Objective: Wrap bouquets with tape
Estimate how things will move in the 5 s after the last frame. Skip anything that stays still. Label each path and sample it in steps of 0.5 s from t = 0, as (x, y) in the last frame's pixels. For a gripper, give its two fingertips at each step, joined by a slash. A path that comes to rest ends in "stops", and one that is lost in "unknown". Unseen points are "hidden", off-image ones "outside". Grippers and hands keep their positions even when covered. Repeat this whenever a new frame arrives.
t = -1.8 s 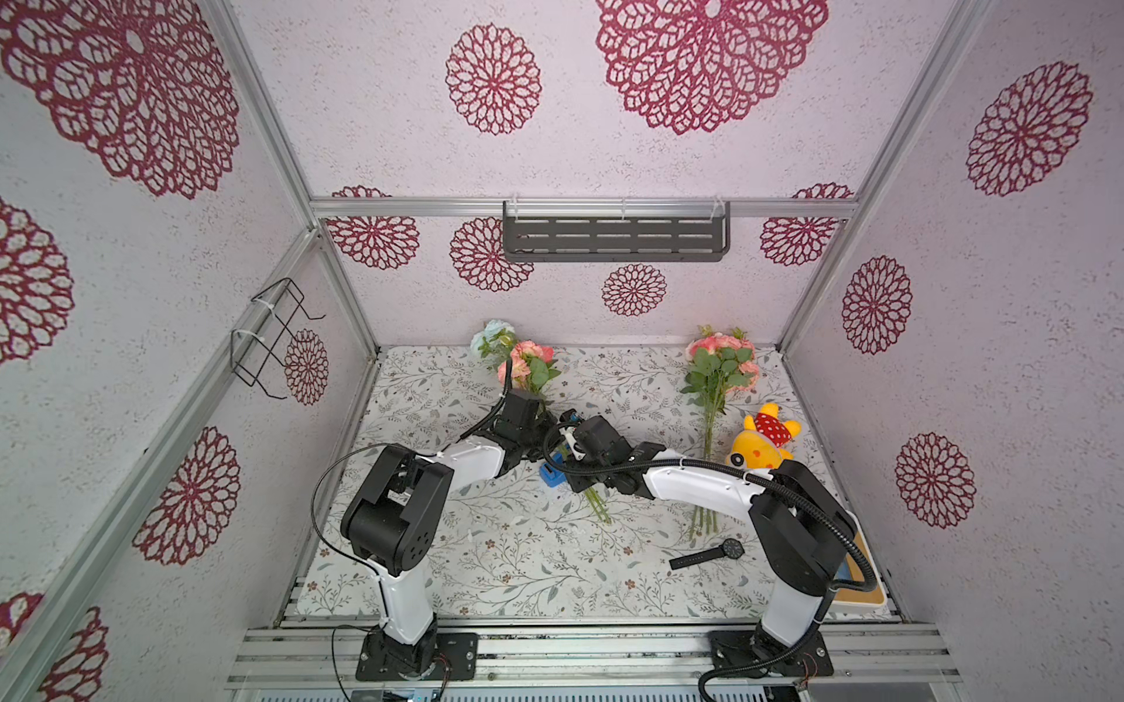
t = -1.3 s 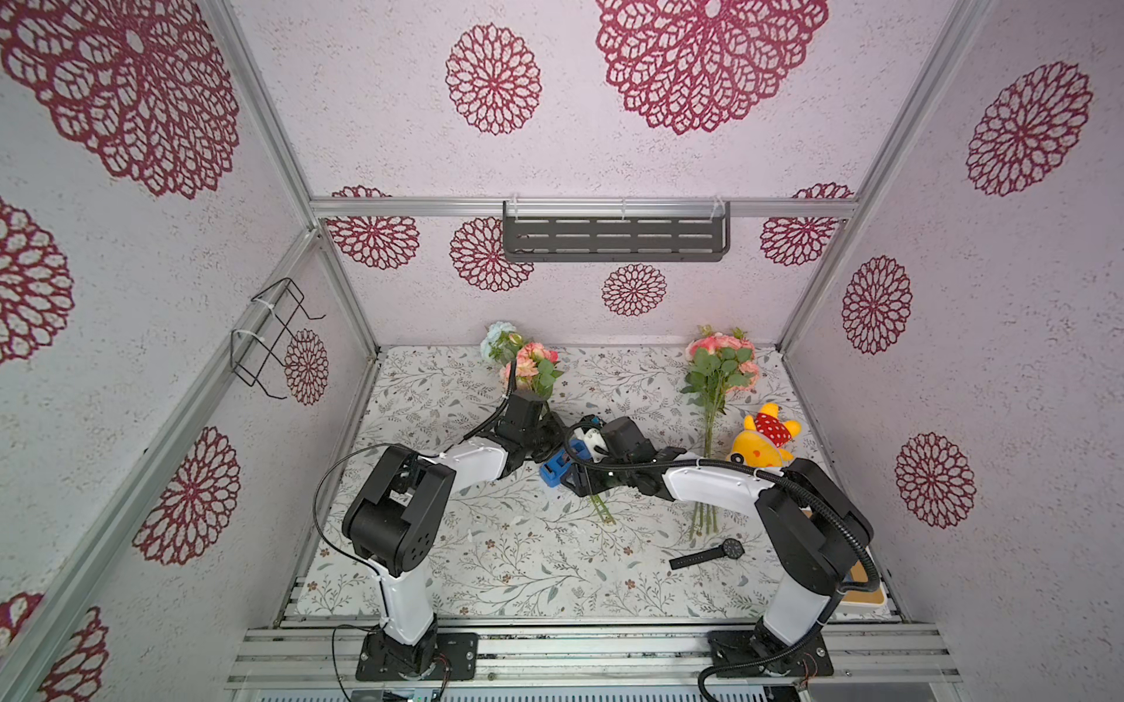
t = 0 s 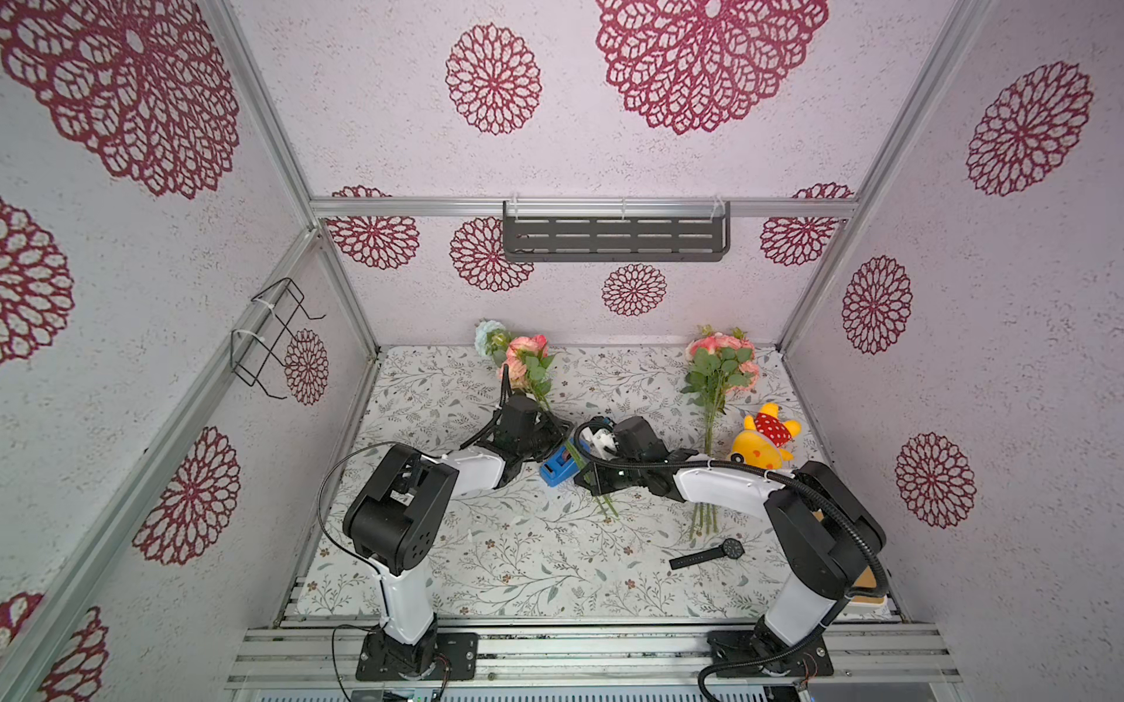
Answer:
robot's right gripper: (576, 480)/(578, 480) (581, 481)/(584, 479) (574, 478)/(601, 475) (568, 474)/(578, 478) (570, 474)/(573, 475) (569, 481)/(575, 478) (573, 481)/(596, 473) (568, 479)/(575, 481) (575, 478)/(577, 478) (582, 481)/(585, 479) (578, 471)/(598, 468)

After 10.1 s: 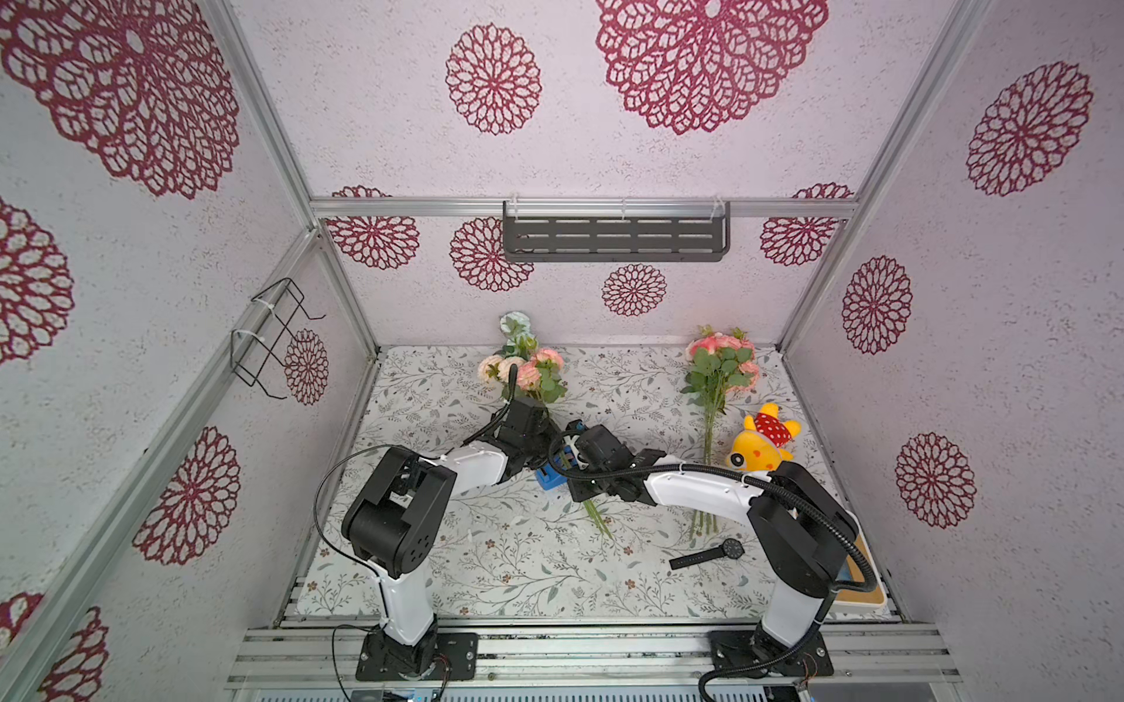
robot's left gripper: (565, 442)/(567, 440) (566, 442)/(568, 440) (563, 445)/(565, 443) (557, 445)/(559, 443) (551, 443)/(553, 441) (547, 454)/(550, 452) (543, 446)/(545, 445) stops
robot's right gripper: (570, 480)/(573, 479) (582, 459)/(598, 456) (578, 456)/(592, 455) (584, 450)/(590, 448) (600, 443)/(606, 441) (593, 444)/(605, 441) (594, 444)/(604, 442) (594, 446)/(603, 443) (592, 446)/(603, 443) (560, 424)/(578, 415) (543, 452)/(559, 440)

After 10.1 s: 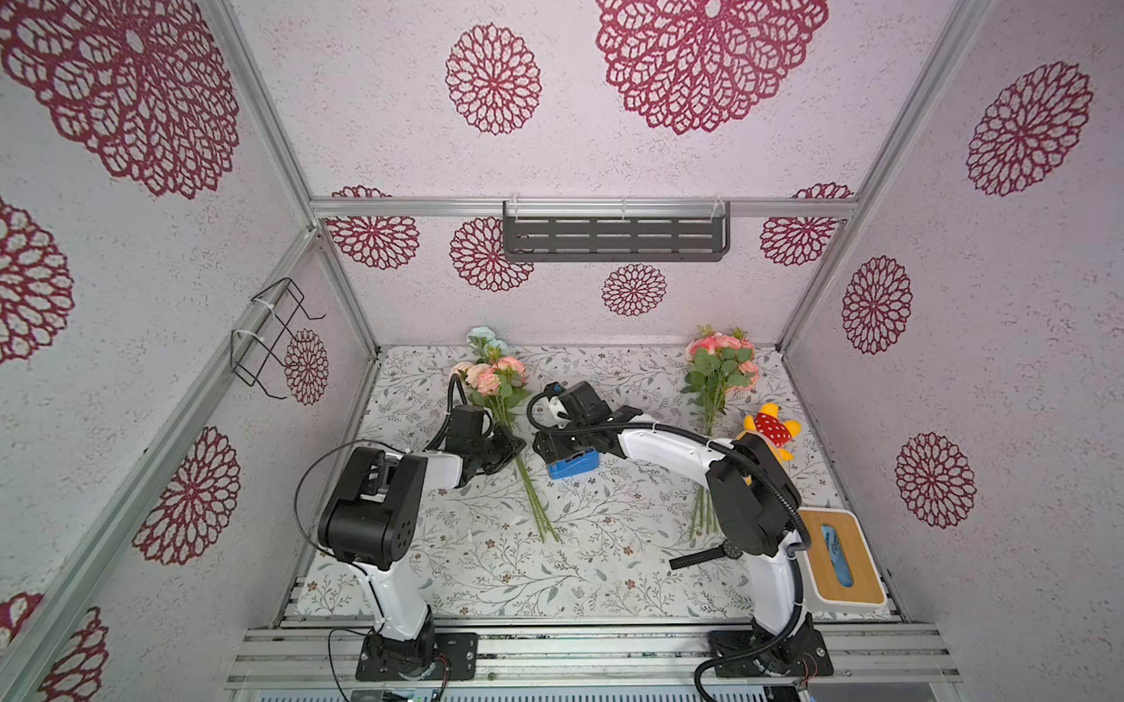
pink, peach and pale blue bouquet: (499, 397) (479, 362) (469, 353) (474, 356) (474, 349) (481, 354) (487, 359) (487, 362) (489, 360) (495, 353) (486, 347)
robot's left gripper: (522, 446)/(524, 444) (511, 414)/(513, 412) (505, 410)/(507, 408) (508, 412)/(511, 410) (512, 401)/(514, 399) (511, 405)/(518, 398) (520, 421)/(531, 411) (528, 428)/(533, 423) (530, 428)/(532, 427) (537, 410)/(538, 409) (531, 414)/(533, 412)
robot's right gripper: (534, 447)/(564, 435) (524, 448)/(548, 442) (514, 456)/(533, 452) (515, 453)/(533, 449) (508, 458)/(512, 457) (516, 457)/(518, 456) (525, 458)/(527, 457) (523, 460)/(525, 459) (513, 467)/(538, 456) (523, 447)/(538, 444) (523, 454)/(525, 454)

